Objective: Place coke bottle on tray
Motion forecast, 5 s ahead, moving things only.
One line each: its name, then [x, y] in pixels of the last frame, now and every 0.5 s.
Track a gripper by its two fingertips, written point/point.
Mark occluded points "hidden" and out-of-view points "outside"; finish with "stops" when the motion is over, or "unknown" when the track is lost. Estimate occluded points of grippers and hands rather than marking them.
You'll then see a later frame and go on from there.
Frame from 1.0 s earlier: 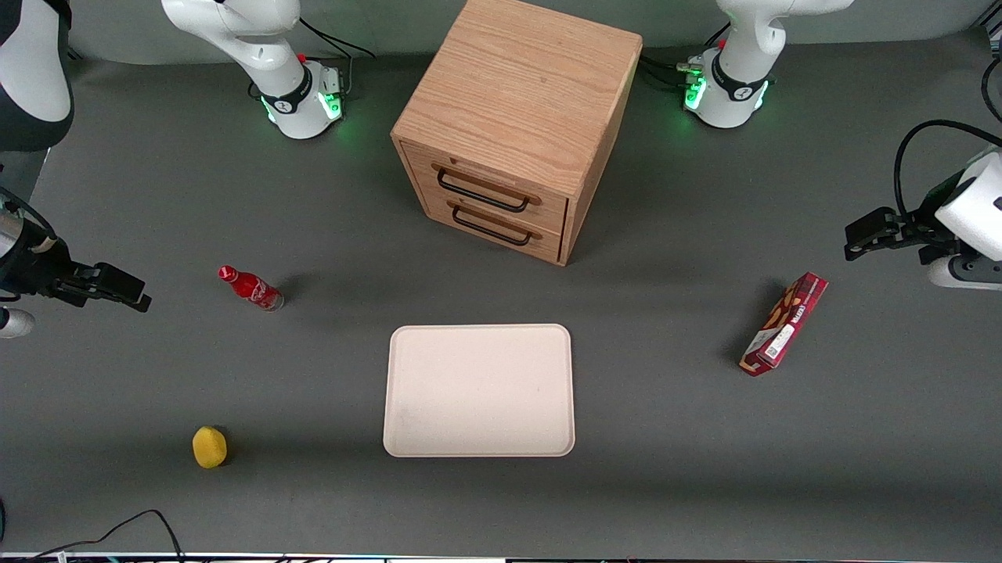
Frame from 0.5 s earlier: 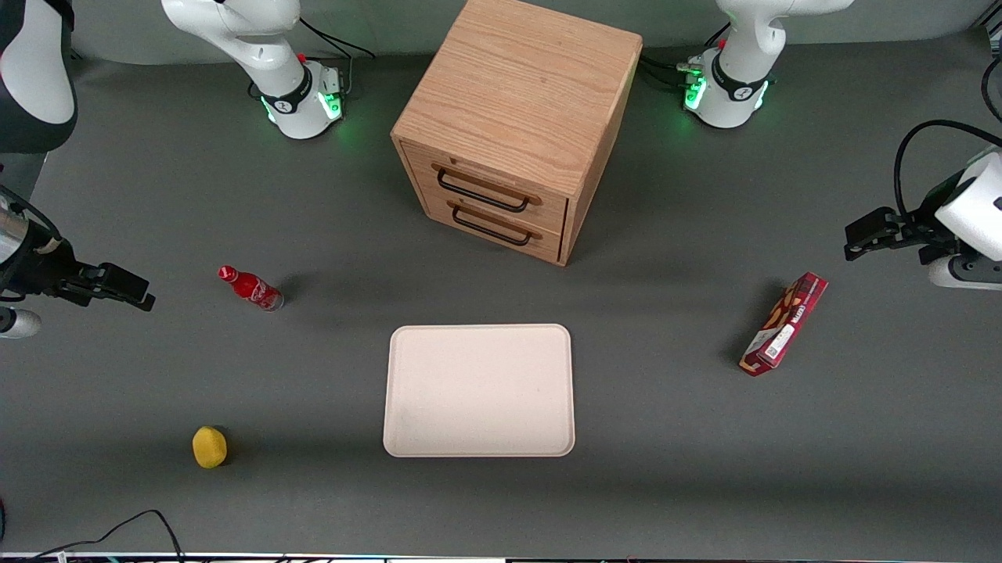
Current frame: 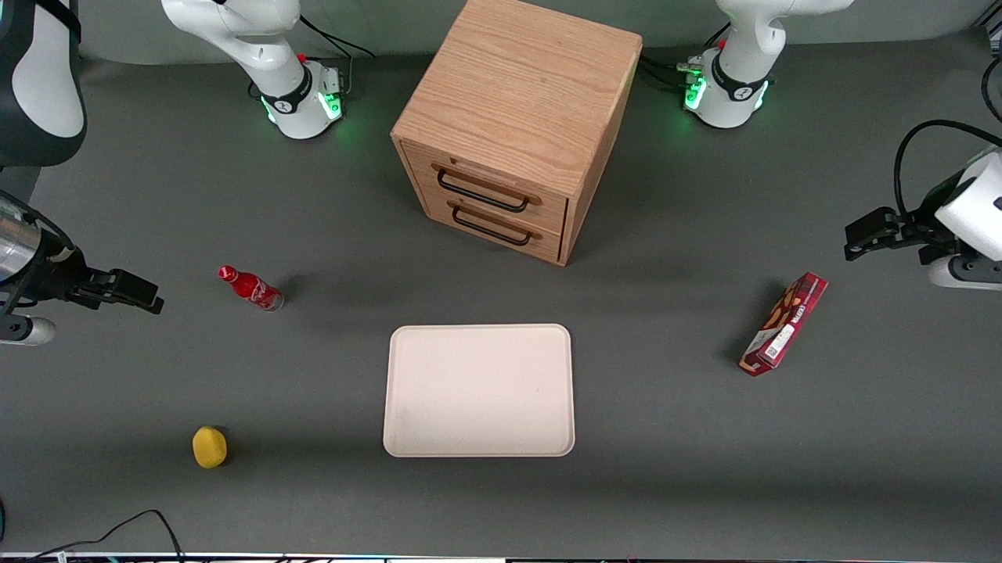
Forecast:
red coke bottle: [252, 289] [252, 289] [252, 289] [252, 289] [252, 289] [252, 289] [257, 293] [284, 317] [335, 364] [372, 399] [396, 415]
gripper: [103, 303]/[159, 308] [133, 308]/[186, 312] [178, 304]/[225, 308] [194, 282]/[240, 284] [200, 281]/[235, 281] [218, 282]/[247, 282] [228, 284]/[241, 284] [241, 307]/[256, 307] [310, 365]/[326, 365] [363, 400]/[379, 401] [375, 413]/[390, 415]

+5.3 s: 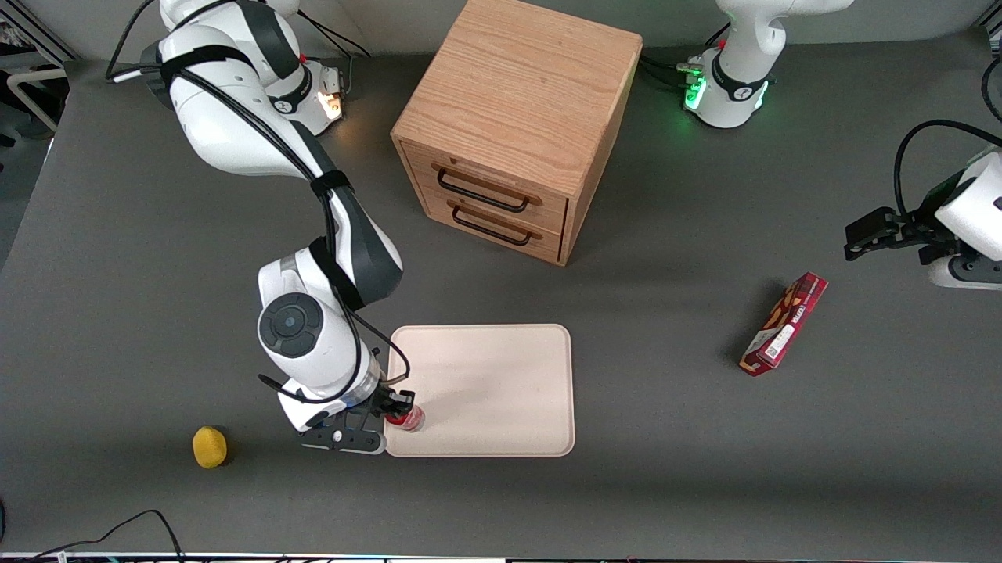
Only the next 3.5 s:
gripper: [381, 412]/[396, 414] [375, 414]/[400, 418] [331, 401]/[383, 409] [213, 378]/[268, 387] [142, 320]/[192, 334] [70, 284]/[122, 298] [71, 278]/[122, 290] [77, 275]/[130, 286]

